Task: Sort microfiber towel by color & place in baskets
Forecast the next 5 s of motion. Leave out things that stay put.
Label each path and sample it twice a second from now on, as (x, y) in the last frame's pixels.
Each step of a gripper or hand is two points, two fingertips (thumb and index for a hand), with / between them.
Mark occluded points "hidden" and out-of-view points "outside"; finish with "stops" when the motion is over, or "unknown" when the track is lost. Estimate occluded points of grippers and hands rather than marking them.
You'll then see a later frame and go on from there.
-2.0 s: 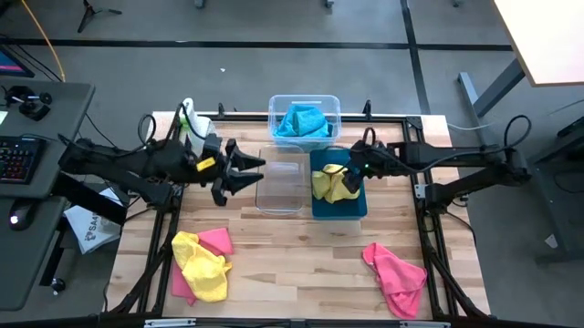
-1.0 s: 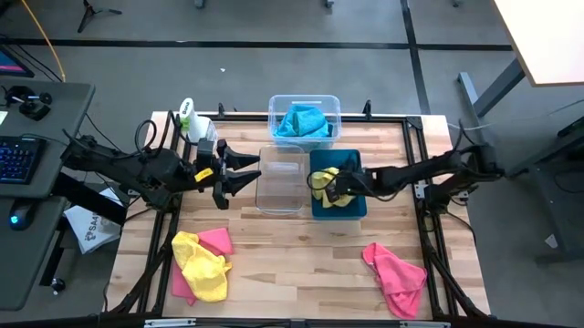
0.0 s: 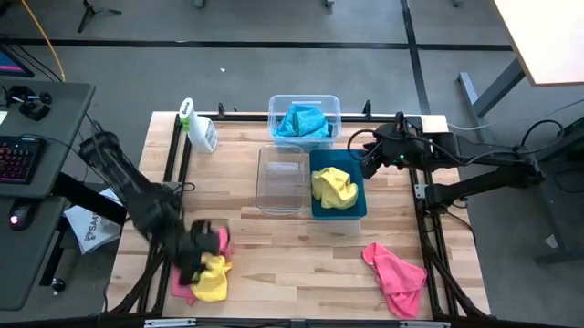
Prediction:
yellow towel: (202, 267) (202, 267) (205, 259) (281, 189) (337, 170) (344, 175) (341, 183) (339, 190) stops
robot's left gripper: (214, 255)/(212, 269) (204, 269)/(201, 281) (207, 265)/(207, 266) (261, 190)/(261, 190) (335, 155)/(335, 155) (338, 175)/(338, 175) (333, 187)/(333, 188) (335, 187)/(338, 199) (305, 164)/(308, 181) (269, 142)/(276, 154) (265, 135)/(271, 149)
robot's right gripper: (357, 152)/(363, 147) (351, 164)/(366, 152) (353, 164)/(368, 152) (364, 144)/(379, 135) (368, 135)/(384, 127) (376, 131)/(391, 123) (375, 131)/(391, 123) (369, 135)/(385, 127) (358, 177)/(368, 172) (335, 186)/(336, 186) (335, 190)/(335, 190)

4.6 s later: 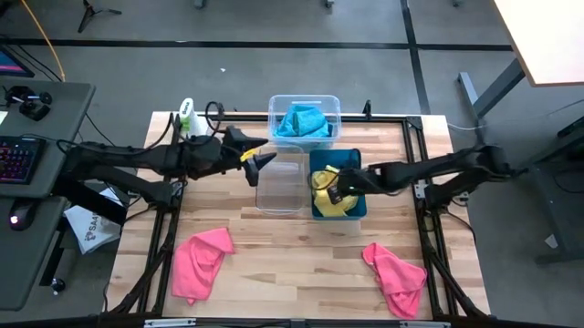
pink towel: (397, 279) (397, 279) (397, 279) (397, 279) (399, 282) (380, 256) (325, 193) (286, 167) (279, 182) (273, 186) (273, 186)
robot's left gripper: (267, 142)/(275, 153) (259, 132)/(264, 146) (242, 131)/(247, 144) (247, 134)/(251, 148) (247, 135)/(251, 147) (243, 124)/(246, 136) (240, 121)/(241, 134) (229, 124)/(226, 139) (221, 128)/(217, 144) (231, 137)/(231, 152) (224, 154)/(235, 160)
robot's right gripper: (335, 186)/(335, 186) (334, 186)/(334, 186) (350, 197)/(351, 196) (389, 273)/(400, 259) (387, 278)/(401, 263) (392, 259)/(393, 258) (334, 185)/(334, 185) (287, 161)/(287, 161) (274, 176)/(280, 170) (279, 178)/(290, 165) (288, 172)/(298, 159)

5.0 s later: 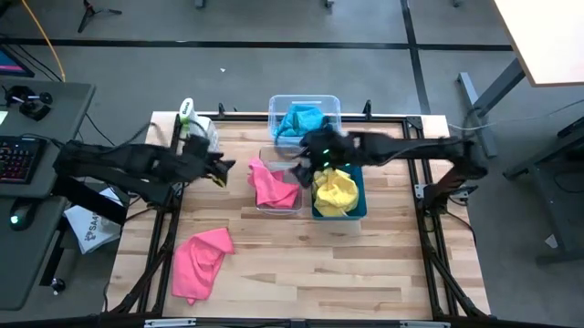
pink towel: (199, 263) (199, 263) (199, 263) (199, 263) (199, 263) (199, 263) (199, 263) (199, 263) (199, 263) (207, 261) (247, 214)
robot's left gripper: (224, 154)/(235, 160) (229, 180)/(239, 182) (247, 191)/(247, 191) (257, 174)/(257, 174) (256, 160)/(256, 160) (265, 171)/(265, 171) (218, 265)/(218, 265) (196, 263)/(194, 275) (202, 255)/(199, 273) (208, 255)/(208, 261) (240, 192)/(240, 192)
robot's right gripper: (288, 172)/(298, 159) (320, 150)/(332, 137) (326, 152)/(338, 139) (326, 152)/(338, 139) (325, 152)/(337, 139) (325, 151)/(337, 138) (326, 151)/(337, 137) (327, 151)/(339, 136) (328, 151)/(340, 137) stops

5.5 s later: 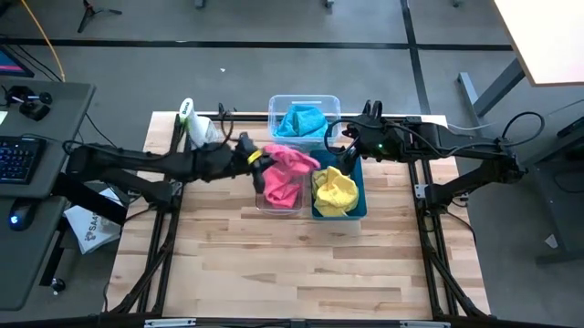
pink towel: (287, 167) (284, 179) stops
robot's left gripper: (281, 157)/(281, 157) (274, 164)/(274, 165) (269, 169)/(273, 178) (244, 149)/(249, 161) (223, 154)/(225, 160) (224, 165)/(224, 165) stops
robot's right gripper: (330, 148)/(342, 134) (330, 145)/(343, 131) (331, 145)/(344, 131) (357, 160)/(370, 145) (375, 186)/(378, 182) (370, 204)/(370, 204) (363, 197)/(363, 197) (370, 191)/(370, 191) stops

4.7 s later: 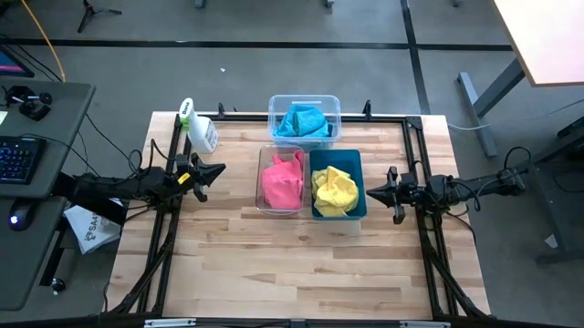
human hand: outside outside outside outside outside outside (4, 264)/(25, 247) (1, 219)/(23, 207) (6, 223)/(36, 213) (2, 212)/(32, 200) (2, 214)/(28, 199)
robot's left gripper: (225, 166)/(225, 166) (227, 174)/(227, 174) (228, 196)/(228, 196) stops

